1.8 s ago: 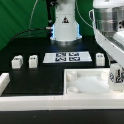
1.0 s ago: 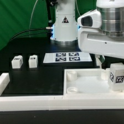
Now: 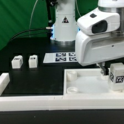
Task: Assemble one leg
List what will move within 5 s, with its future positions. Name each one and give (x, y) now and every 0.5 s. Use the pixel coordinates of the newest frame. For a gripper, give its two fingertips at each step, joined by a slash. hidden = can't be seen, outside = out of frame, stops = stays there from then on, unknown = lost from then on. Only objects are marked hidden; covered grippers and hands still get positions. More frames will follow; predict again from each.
gripper: (106, 74)/outside (111, 73)/(122, 70) (110, 73)/(122, 71) (110, 71)/(121, 73) (112, 70)/(120, 74) (115, 69)/(120, 75) (112, 67)/outside (107, 69)/outside (104, 73)/outside (105, 75)/outside (110, 74)/(122, 71)

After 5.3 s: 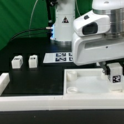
gripper: (110, 74)/(121, 72) (109, 73)/(121, 73) (110, 71)/(119, 75) (112, 70)/(118, 76) (111, 69)/(120, 78) (105, 69)/outside (103, 73)/outside (102, 75)/outside (109, 74)/(121, 72) (110, 73)/(122, 73) (111, 71)/(122, 75)

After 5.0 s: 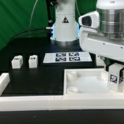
gripper: (111, 71)/(122, 75) (113, 71)/(119, 76) (114, 70)/(117, 77) (112, 68)/(120, 80) (106, 69)/outside (104, 72)/outside (102, 73)/outside (109, 74)/(121, 74) (109, 73)/(121, 74) (113, 72)/(122, 76) (116, 71)/(120, 77)

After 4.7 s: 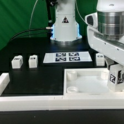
white table leg with tags: (116, 79) (117, 80) (116, 79) (114, 79) (114, 79) (114, 79) (115, 79) (116, 79) stops
gripper: (114, 71)/(121, 76) (117, 71)/(119, 77) (118, 71)/(118, 77) (117, 68)/(119, 81) (111, 69)/outside (107, 71)/outside (104, 74)/outside (111, 74)/(123, 75) (111, 74)/(123, 75) (111, 72)/(121, 76) (112, 71)/(116, 76)

